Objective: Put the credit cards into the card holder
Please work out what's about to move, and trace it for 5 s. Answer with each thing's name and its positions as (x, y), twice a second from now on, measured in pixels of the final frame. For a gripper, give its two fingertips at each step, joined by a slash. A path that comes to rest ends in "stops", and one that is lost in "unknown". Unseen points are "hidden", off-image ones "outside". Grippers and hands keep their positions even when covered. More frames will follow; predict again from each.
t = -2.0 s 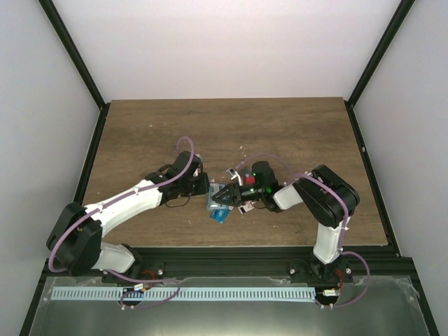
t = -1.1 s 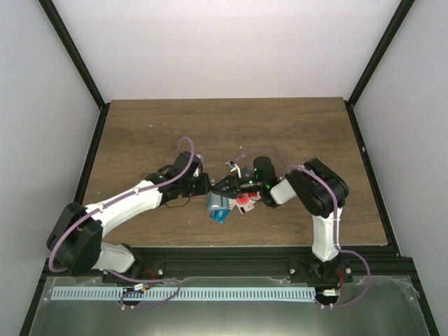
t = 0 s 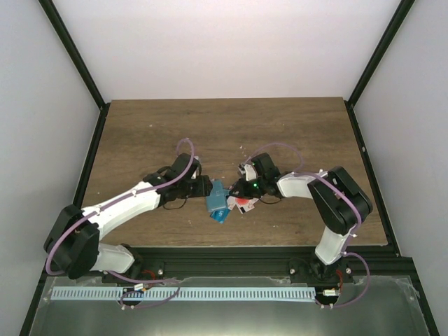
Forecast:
teal card holder: (216, 197) (218, 197) (222, 197) (223, 196) (223, 194) (216, 191) (198, 186) (200, 194) stops
robot's left gripper: (197, 188)/(211, 186) (205, 198)/(212, 198) (207, 197)/(217, 198) (206, 197)/(222, 198) (217, 198)/(226, 197) (214, 192)/(216, 192) (186, 187)/(189, 187) (192, 195)/(195, 196) (203, 195)/(219, 203) (191, 183)/(204, 185) (178, 179)/(187, 178)
robot's right gripper: (231, 193)/(231, 193) (232, 192)/(238, 192) (225, 189)/(232, 189) (223, 194)/(228, 195) (225, 195)/(230, 195) (228, 195)/(235, 195) (237, 186)/(245, 187) (243, 191)/(251, 192) (245, 190)/(253, 191) (218, 187)/(224, 188) (196, 182)/(201, 182)

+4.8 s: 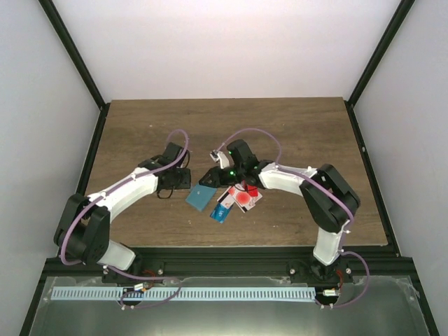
robot's left gripper: (178, 181)/(189, 180) (182, 180)/(188, 180) (186, 178)/(190, 178) (189, 180)/(190, 180) (190, 180)/(191, 180) (190, 180)/(191, 180) (191, 180)/(192, 180) (197, 187)/(198, 187) (199, 189)/(199, 189) (201, 191)/(201, 191) (203, 192)/(203, 192)

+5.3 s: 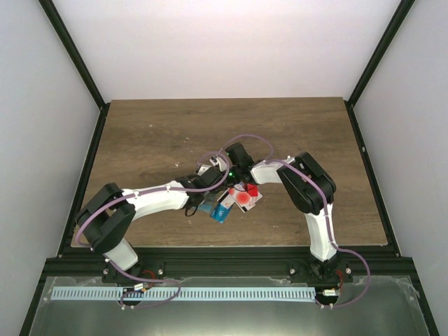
robot's left gripper: (202, 191)/(203, 191) (204, 192)/(204, 192) (204, 191)/(205, 191) (205, 191)/(205, 191) (207, 191)/(207, 191) (208, 192)/(208, 192) (207, 194)/(207, 194) (207, 194)/(208, 194) (193, 186)/(210, 187) (146, 156)/(174, 149) (122, 166)/(149, 159)
robot's right gripper: (202, 187)/(205, 187) (202, 187)/(206, 188) (203, 187)/(206, 188) (204, 187)/(207, 187) (205, 186)/(209, 187) (205, 187)/(209, 187) (205, 188)/(208, 188) (205, 188)/(208, 188) (197, 176)/(207, 178) (234, 136)/(254, 137) (292, 156)/(320, 158)

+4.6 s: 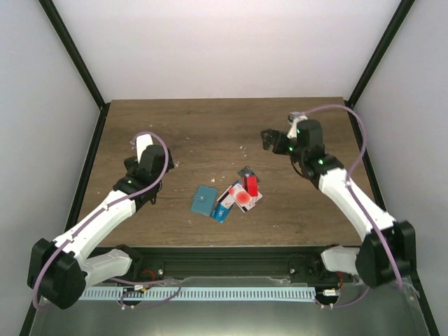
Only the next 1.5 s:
robot's left gripper: (135, 157)/(163, 150) (119, 172)/(145, 165) (116, 164)/(142, 158) (121, 155)/(147, 151)
robot's right gripper: (262, 133)/(285, 136) (294, 162)/(322, 164) (294, 158)/(319, 158) (292, 156)/(317, 155)

